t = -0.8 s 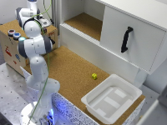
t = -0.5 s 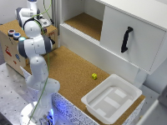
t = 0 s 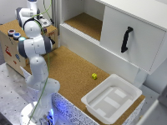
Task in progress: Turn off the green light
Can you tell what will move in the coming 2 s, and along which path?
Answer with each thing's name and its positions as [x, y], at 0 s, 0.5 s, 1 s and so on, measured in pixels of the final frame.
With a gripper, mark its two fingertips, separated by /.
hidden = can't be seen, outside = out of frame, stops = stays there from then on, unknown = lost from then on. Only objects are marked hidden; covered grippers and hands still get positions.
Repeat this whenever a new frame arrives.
gripper: [38, 29]/[30, 32] [40, 27]/[31, 30] [35, 28]/[27, 31] [28, 29]/[19, 31] [23, 30]/[16, 31]

